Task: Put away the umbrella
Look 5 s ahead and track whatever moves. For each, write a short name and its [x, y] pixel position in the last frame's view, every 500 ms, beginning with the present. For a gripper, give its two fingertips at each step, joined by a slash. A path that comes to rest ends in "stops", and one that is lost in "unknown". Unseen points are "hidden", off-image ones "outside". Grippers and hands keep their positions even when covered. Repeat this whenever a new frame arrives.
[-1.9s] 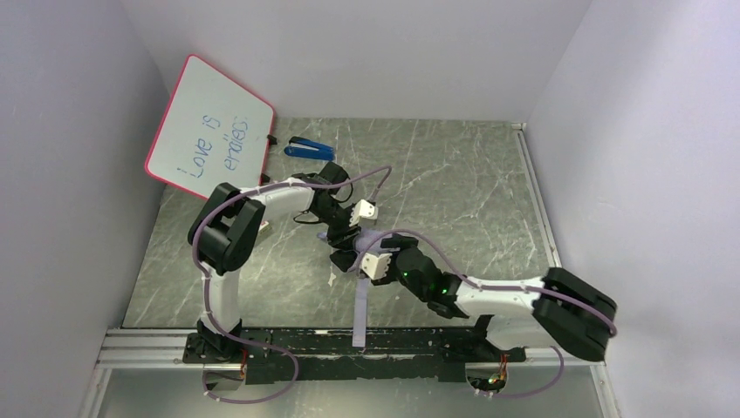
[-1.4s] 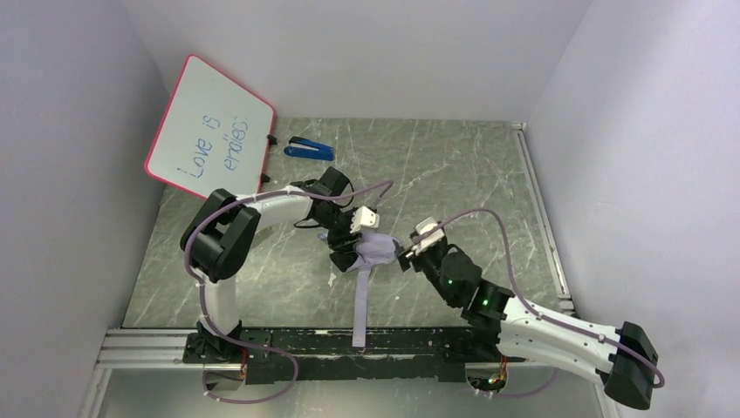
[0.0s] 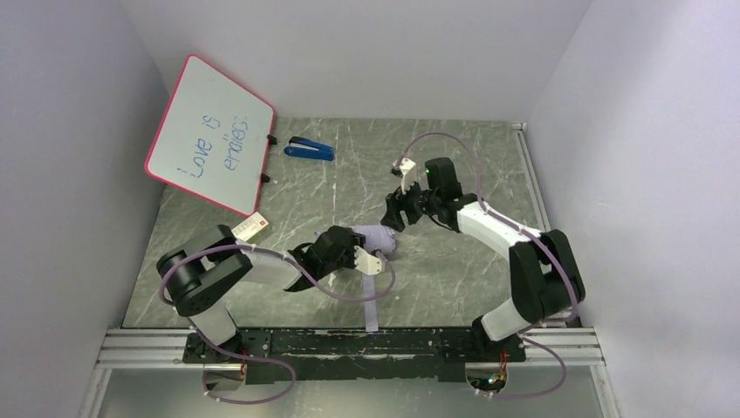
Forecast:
robot's left gripper: [351, 230]/[351, 243] [351, 227]/[351, 239] [353, 227]/[353, 239] [354, 228]/[353, 239] [353, 228]/[353, 239] [353, 219]/[356, 246] [344, 227]/[360, 255] [293, 194]/[320, 211] [321, 178]/[339, 203] [347, 205]/[346, 231] [353, 218]/[349, 241]
robot's right gripper: [381, 221]/[395, 207] [375, 234]/[375, 211] [377, 248]/[373, 225] [379, 251]/[376, 232] [378, 248]/[376, 233] stops

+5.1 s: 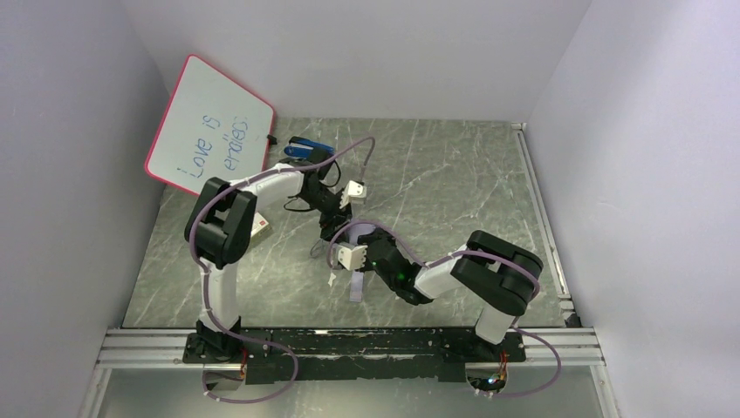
robot's left gripper: [354, 223]/[350, 246] [351, 231]/[348, 253] [354, 238]/[354, 247] [356, 239]/[355, 250] [356, 238]/[354, 249] [356, 239]/[354, 251] [355, 234]/[354, 247] stops
robot's right gripper: [375, 244]/[378, 230] [375, 244]/[378, 230] [379, 243]/[381, 230] [381, 252]/[385, 230] [384, 258]/[397, 235] [407, 223]/[432, 215] [405, 208]/[427, 204] [385, 218]/[405, 208] [375, 239]/[383, 216] [379, 250]/[381, 225] [376, 255]/[376, 231]

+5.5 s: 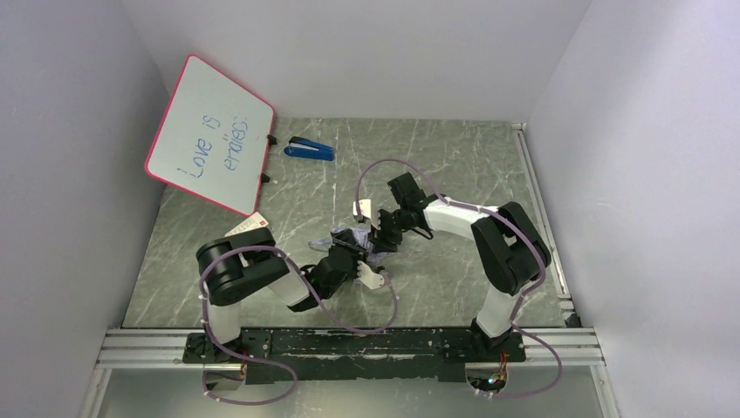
robot's left gripper: [353, 232]/[353, 243] [347, 226]/[350, 255] [301, 191]/[324, 218] [315, 172]/[331, 199] [350, 201]/[347, 228] [357, 225]/[351, 249] [358, 235]/[352, 257] [359, 239]/[354, 255] [358, 240]/[355, 254] [356, 238]/[355, 251] [349, 235]/[352, 249]
robot's right gripper: [374, 250]/[374, 236] [373, 250]/[374, 235] [372, 250]/[374, 235] [372, 249]/[374, 234] [372, 246]/[374, 232] [373, 246]/[374, 232] [372, 246]/[374, 232] [373, 247]/[375, 233] [380, 255]/[385, 228] [382, 240]/[402, 225] [385, 236]/[415, 234]

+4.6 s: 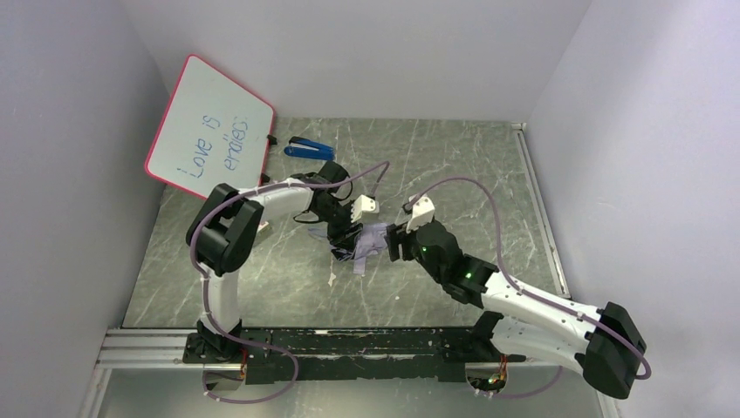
robot's right gripper: [386, 235]/[409, 225] [384, 241]/[415, 238] [364, 268]/[385, 260] [353, 265]/[374, 257] [353, 262]/[369, 257] [356, 259]/[366, 257] [363, 258]/[364, 258] [371, 262]/[371, 262] [379, 276]/[379, 275] [377, 283]/[377, 283] [377, 287]/[379, 286]

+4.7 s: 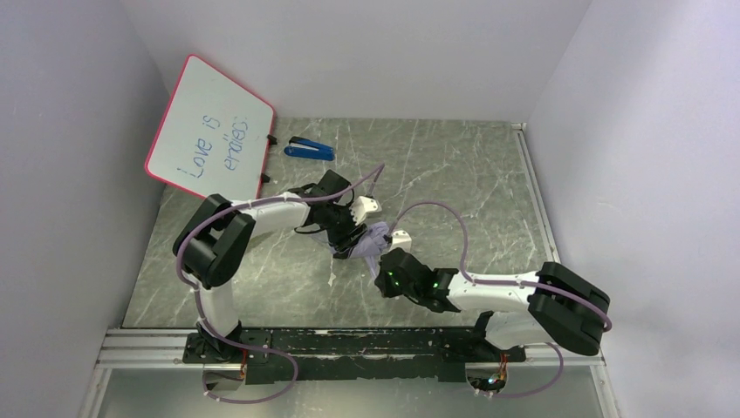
robot's left gripper: [350, 238]/[355, 250] [350, 234]/[354, 247] [350, 234]/[354, 247] [353, 227]/[356, 241] [354, 226]/[357, 239] [356, 226]/[358, 239] [356, 226]/[358, 238] [356, 227]/[358, 239] [357, 227]/[359, 239] [353, 219]/[357, 245] [347, 224]/[361, 251]
robot's right gripper: [377, 283]/[377, 283] [377, 292]/[382, 290] [402, 253]/[417, 253] [414, 198]/[430, 202] [384, 176]/[397, 166] [378, 208]/[378, 187] [380, 230]/[375, 208] [378, 240]/[372, 220] [379, 240]/[375, 228] stops

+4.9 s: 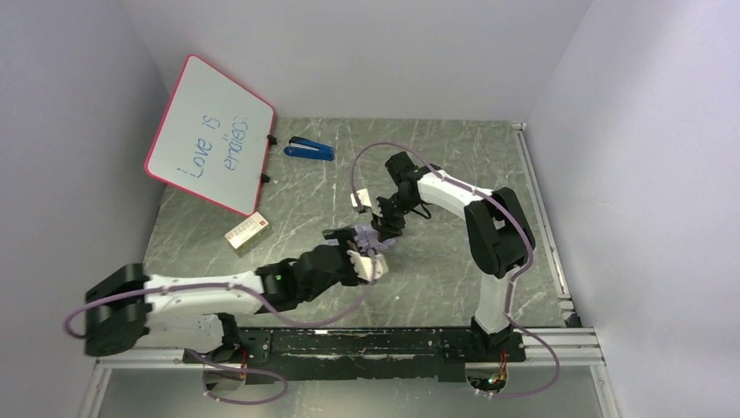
robot's left gripper: [352, 226]/[365, 256] [308, 188]/[332, 208] [347, 198]/[359, 224] [350, 219]/[359, 241] [350, 235]/[358, 254] [353, 237]/[359, 252] [355, 243]/[357, 247] stops
robot's right gripper: [379, 240]/[376, 229] [379, 244]/[376, 231] [375, 243]/[373, 230] [374, 243]/[373, 230] [374, 243]/[373, 230] [374, 243]/[373, 230] [375, 247]/[374, 227] [375, 248]/[376, 226] [380, 245]/[388, 225] [388, 231]/[403, 218] [396, 225]/[414, 218]

